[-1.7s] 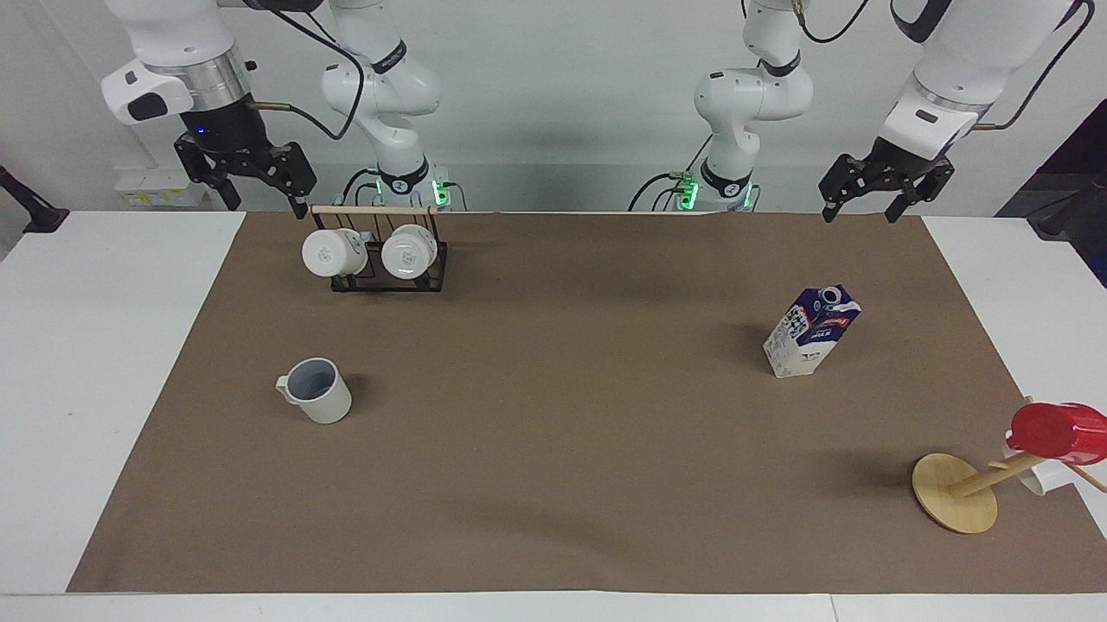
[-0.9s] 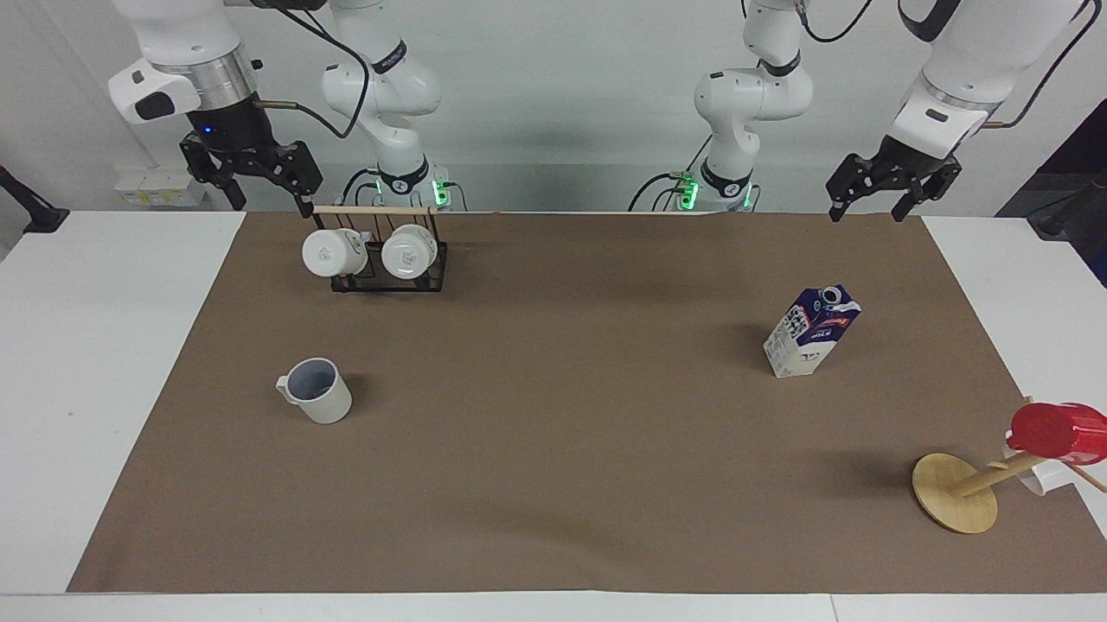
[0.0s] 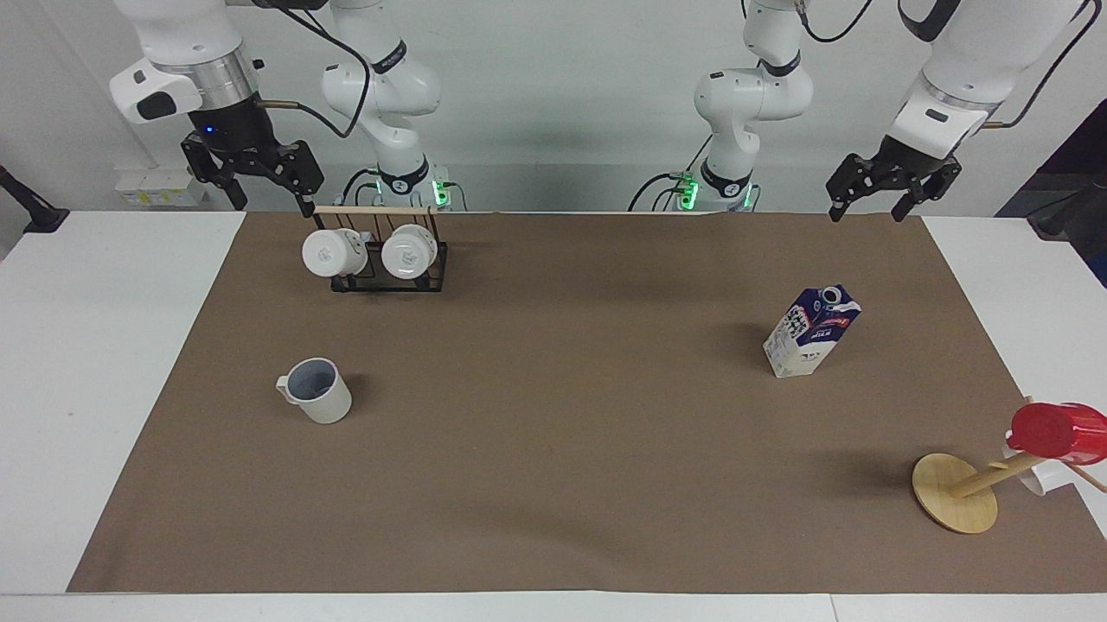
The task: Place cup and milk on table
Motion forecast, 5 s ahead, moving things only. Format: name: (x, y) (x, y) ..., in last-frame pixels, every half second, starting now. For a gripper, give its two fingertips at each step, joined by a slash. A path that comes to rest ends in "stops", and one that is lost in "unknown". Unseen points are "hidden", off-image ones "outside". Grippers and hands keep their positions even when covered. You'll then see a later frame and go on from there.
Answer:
white mug: (316, 390) (316, 390) (316, 390) (316, 390) (316, 390) (316, 390) (316, 390) (316, 390) (316, 390) (315, 390) (347, 387)
robot's right gripper: (243, 206)/(307, 213) (239, 206)/(302, 213) (238, 206)/(301, 213) (241, 242)/(304, 249) (260, 311)/(318, 318) (281, 357)/(334, 364) (299, 380)/(349, 386) (305, 381)/(353, 388) (309, 382)/(353, 388) (332, 388)/(338, 389) (344, 391)/(346, 391)

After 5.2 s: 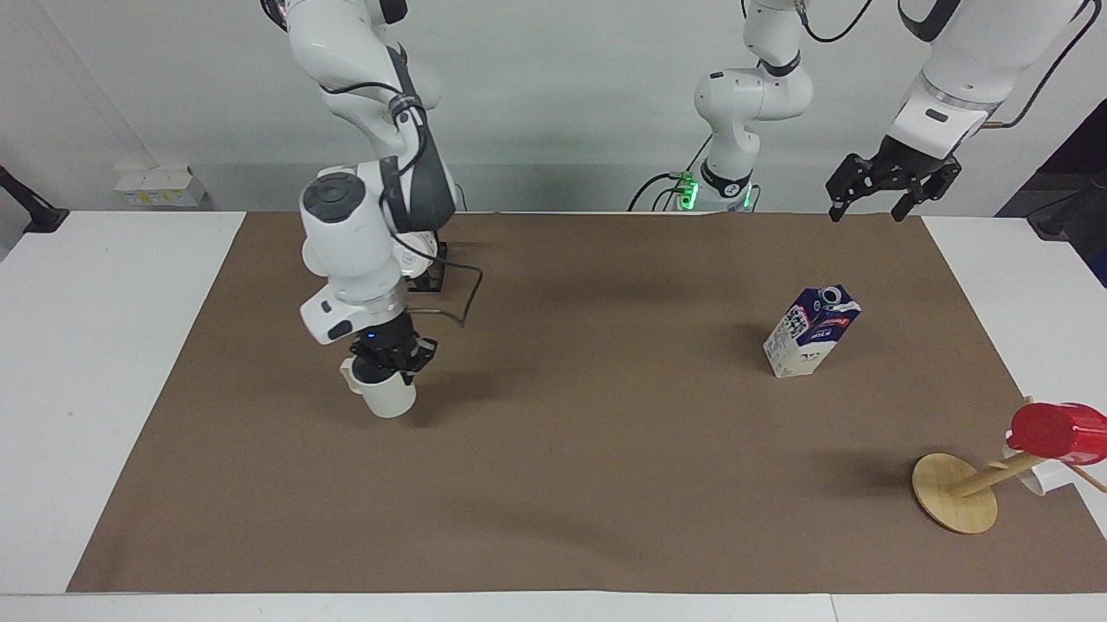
white mug: (382, 385) (486, 347) (552, 339) (559, 339) (536, 349) stops
robot's left gripper: (838, 217)/(896, 216) (838, 217)/(896, 216) (838, 217)/(896, 216) (838, 217)/(896, 216) (832, 216)/(890, 215) (799, 239)/(857, 240) (786, 266)/(841, 267) (787, 274)/(843, 278) (815, 292)/(868, 293) (808, 308)/(860, 309) (815, 316)/(841, 316)
robot's right gripper: (402, 381)/(405, 381) (510, 341)/(512, 341) (581, 339)/(583, 339) (582, 339)/(584, 340) (558, 353)/(560, 353) (552, 352)/(560, 354) (528, 336)/(576, 346) (423, 302)/(476, 318) (313, 250)/(367, 267) (284, 209)/(341, 222) (277, 202)/(336, 215)

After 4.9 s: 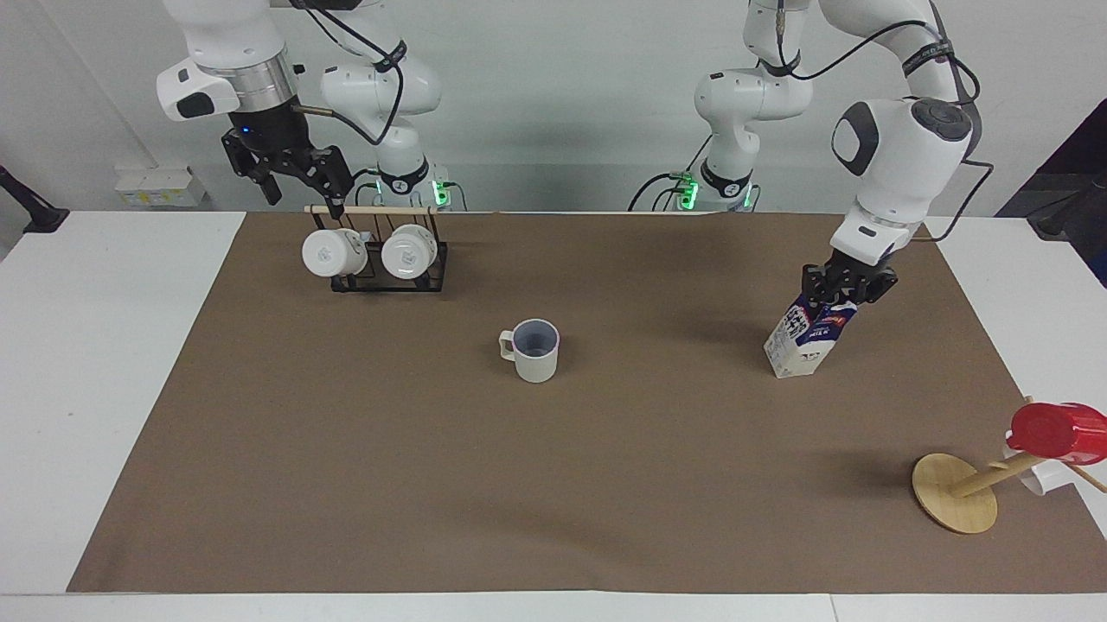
blue and white milk carton: (809, 332) (808, 334) (736, 335) (654, 325) (637, 336) stops
robot's left gripper: (814, 315)/(844, 316) (816, 316)/(841, 316) (745, 316)/(770, 315) (651, 303)/(677, 303) (630, 321)/(656, 321) (633, 323)/(659, 324) (626, 321)/(663, 322) (639, 295)/(693, 297) (731, 255)/(789, 256) (795, 231)/(855, 231) (815, 221)/(876, 219)

